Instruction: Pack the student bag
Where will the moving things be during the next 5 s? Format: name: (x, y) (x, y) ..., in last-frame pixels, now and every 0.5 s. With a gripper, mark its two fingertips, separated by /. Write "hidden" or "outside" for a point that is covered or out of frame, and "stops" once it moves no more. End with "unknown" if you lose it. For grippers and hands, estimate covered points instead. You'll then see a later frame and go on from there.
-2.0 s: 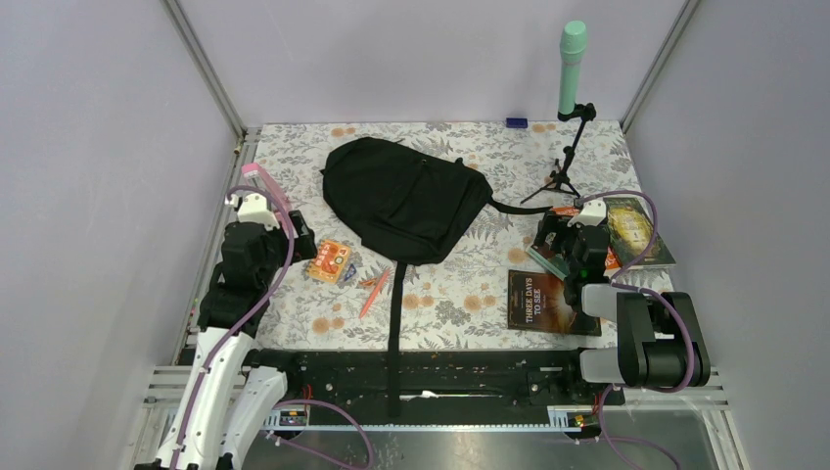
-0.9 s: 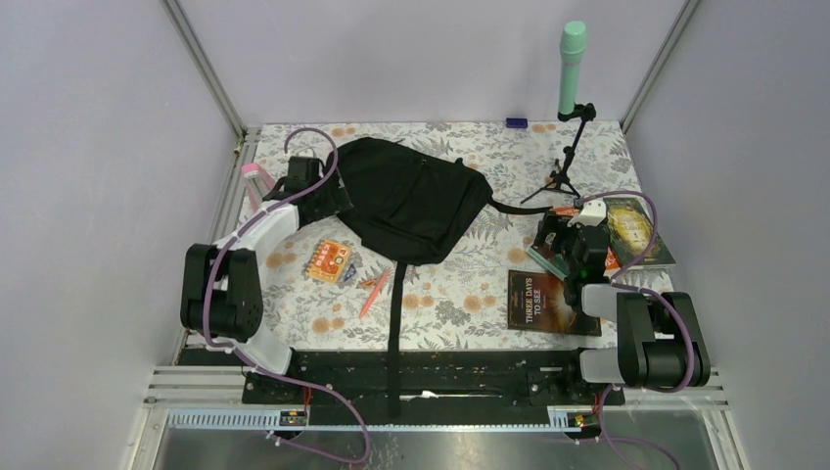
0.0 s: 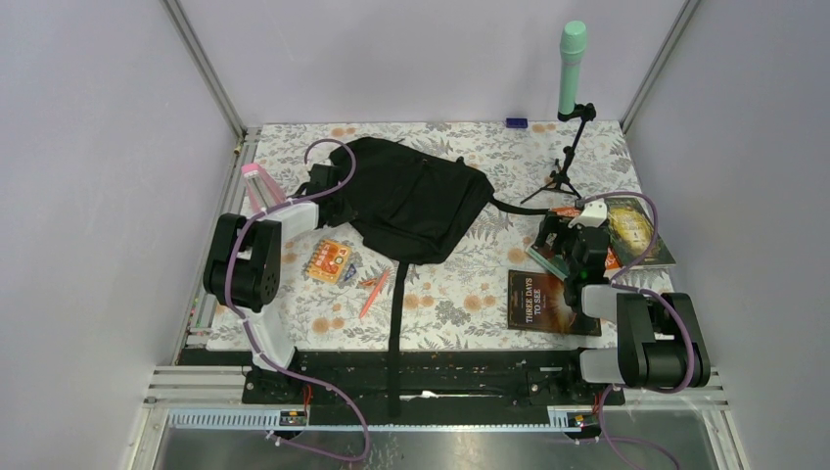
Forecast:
black backpack: (407, 199) (410, 193) (381, 195) (388, 226) (406, 251) (408, 264) (409, 273) (413, 274) (446, 241) (467, 231) (469, 243)
robot's left gripper: (352, 217)/(353, 217) (354, 189)/(354, 189) (349, 165)/(349, 165) (375, 194)/(375, 194) (384, 219)/(384, 219) (389, 233)/(389, 233) (394, 238)/(394, 238) (394, 234)/(394, 234) (360, 174)/(393, 201) (436, 236)/(455, 275) (435, 253)/(459, 284)
robot's right gripper: (543, 222)/(578, 226) (575, 213)/(609, 230) (559, 219)/(592, 232) (507, 224)/(531, 216) (484, 188)/(506, 163) (459, 177)/(470, 148) (455, 182)/(461, 149) (469, 187)/(469, 187) (515, 196)/(516, 196) (530, 223)/(530, 224) (530, 243)/(554, 263)

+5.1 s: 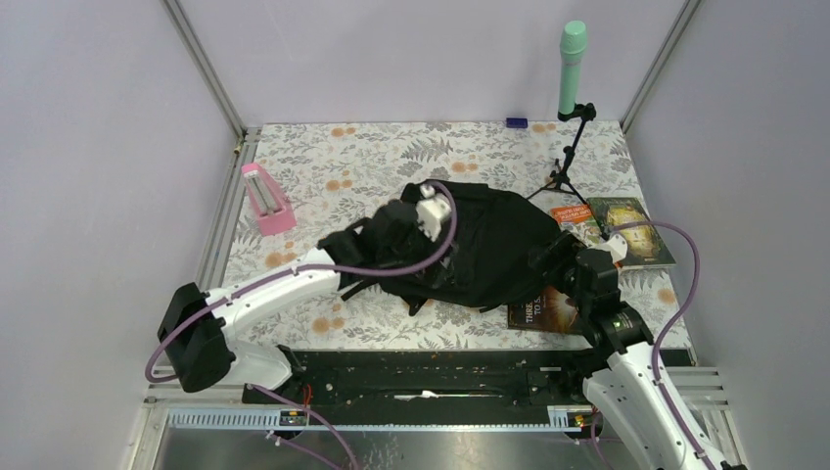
black backpack: (469, 245) (467, 247) (467, 247) (456, 246) (421, 245) (419, 251) (419, 251) (419, 251) (418, 250) (412, 245) (412, 245)
robot's left gripper: (425, 245)/(452, 270) (434, 252)/(463, 259) (451, 275)/(471, 278) (461, 267)/(461, 267) (440, 224)/(440, 224) (438, 225)/(438, 225) (437, 224)/(437, 224) (437, 224)/(437, 224) (435, 224)/(435, 224) (429, 220)/(429, 220) (429, 220)/(429, 220)
robot's right gripper: (530, 248)/(555, 267) (535, 269)/(567, 289) (543, 267)/(574, 285) (504, 281)/(527, 289) (478, 280)/(498, 283) (470, 256)/(485, 261) (468, 268)/(482, 274) (468, 261)/(481, 268) (474, 262)/(484, 267) (491, 266)/(499, 269) (471, 267)/(489, 272)

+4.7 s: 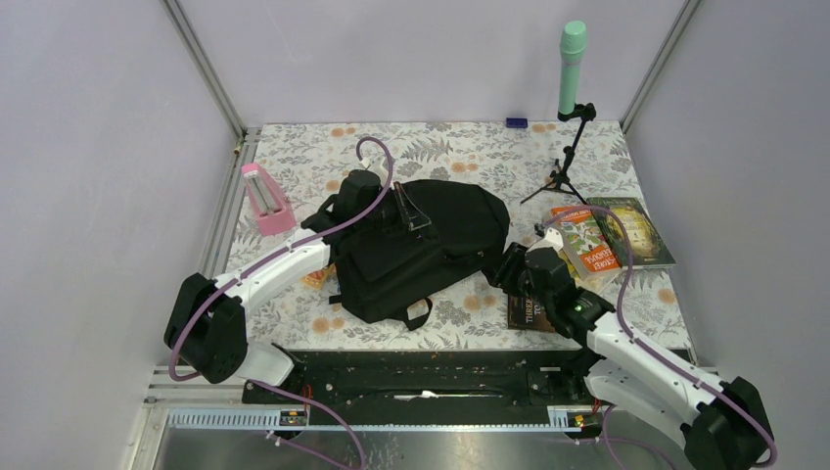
robot's left gripper: (429, 220)/(429, 220) (429, 220)/(429, 220) (429, 220)/(429, 220) (429, 220)/(429, 220) (427, 219)/(427, 219) (425, 217)/(425, 217) (426, 218)/(426, 218) (435, 217)/(435, 217) (427, 217)/(427, 217) (419, 225)/(419, 225) (399, 232)/(413, 242)
robot's right gripper: (483, 268)/(497, 273) (466, 260)/(484, 266) (462, 252)/(482, 256) (460, 256)/(481, 260) (478, 255)/(490, 257) (488, 259)/(507, 261) (462, 273)/(492, 270) (469, 273)/(469, 273) (500, 251)/(500, 251) (508, 259)/(508, 259) (503, 268)/(503, 268)

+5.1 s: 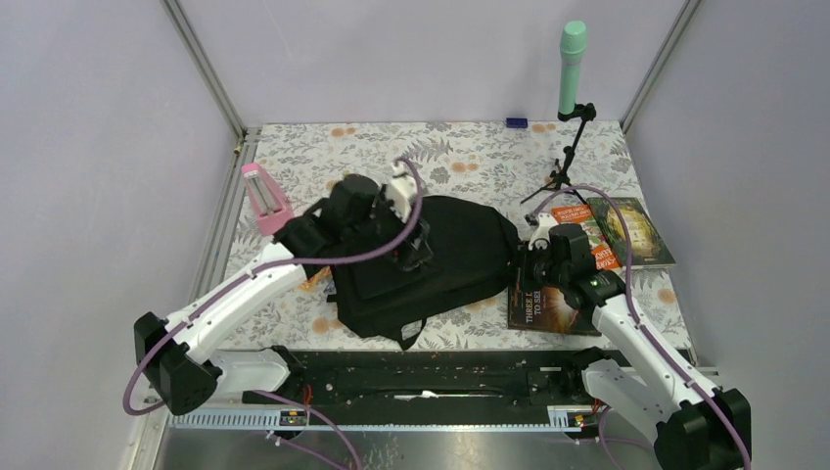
black backpack: (420, 264) (424, 270) (427, 271) (429, 272) (429, 273) (427, 273) (422, 273) (419, 275) (445, 273) stops
robot's left gripper: (410, 230)/(431, 254) (470, 244)/(488, 276) (481, 248)/(499, 279) (497, 272)/(499, 276) (496, 278)/(496, 278) (488, 279)/(488, 279) (475, 290)/(475, 290) (462, 295)/(462, 295) (439, 271)/(470, 290) (365, 299)/(399, 292) (354, 313)/(377, 305)
robot's right gripper: (499, 277)/(499, 277) (499, 279)/(499, 279) (501, 283)/(501, 283) (502, 283)/(502, 283) (518, 281)/(518, 281) (519, 274)/(519, 274) (519, 275)/(519, 275) (515, 270)/(515, 270) (545, 262)/(545, 262) stops

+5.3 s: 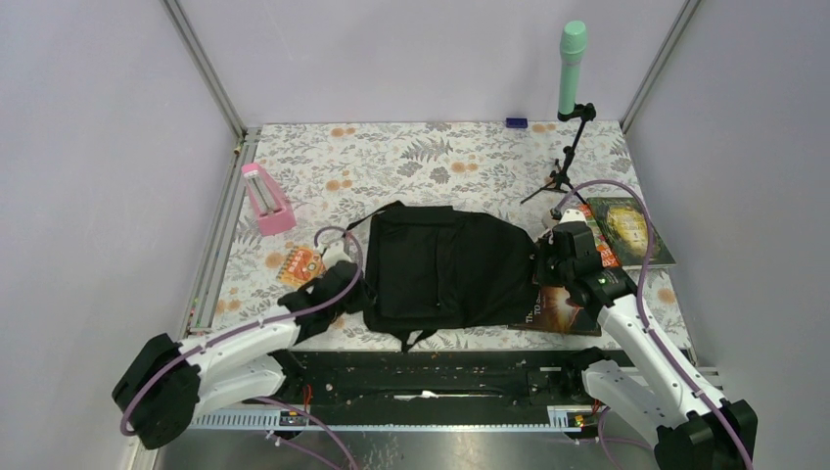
black backpack: (447, 269) (449, 226) (447, 232) (445, 232) (445, 233) (444, 239) (440, 245) (436, 251) (425, 258) stops
robot's left gripper: (373, 292)/(373, 292) (367, 189)/(396, 185) (437, 225)/(463, 248) (474, 259)/(492, 284) (492, 281)/(492, 282) (486, 291)/(486, 291) (470, 298)/(470, 298) (445, 306)/(445, 306) (423, 310)/(425, 312) (453, 275)/(479, 300) (476, 286)/(487, 297)
robot's right gripper: (533, 268)/(533, 268) (502, 293)/(502, 293) (492, 293)/(492, 293) (494, 290)/(494, 290) (497, 291)/(497, 291) (516, 289)/(516, 289) (525, 284)/(525, 284) (523, 279)/(523, 279) (506, 277)/(506, 277) (497, 282)/(497, 282) (498, 284)/(498, 284)

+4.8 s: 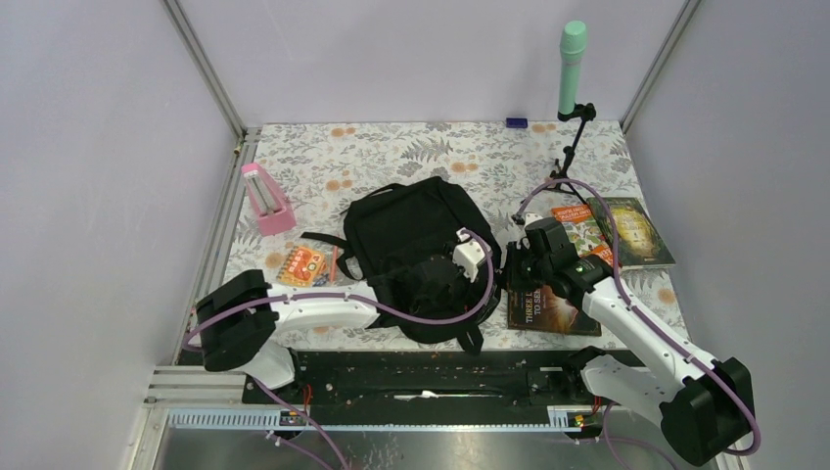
black backpack: (424, 258) (425, 260) (429, 264) (431, 267) (426, 270) (424, 274) stops
robot's left gripper: (471, 274)/(496, 299) (481, 294)/(481, 294) (475, 304)/(475, 304) (461, 313)/(461, 313) (447, 317)/(447, 317) (439, 319)/(439, 319) (437, 331)/(437, 331) (432, 306)/(455, 333) (429, 310)/(452, 330) (437, 312)/(452, 323) (450, 313)/(450, 313)
robot's right gripper: (498, 283)/(498, 283) (501, 285)/(501, 285) (512, 283)/(512, 283) (512, 284)/(512, 284) (504, 282)/(504, 282) (504, 274)/(504, 274) (520, 257)/(520, 257) (517, 258)/(535, 258) (479, 289)/(495, 292) (474, 287)/(486, 290) (470, 287)/(486, 289)

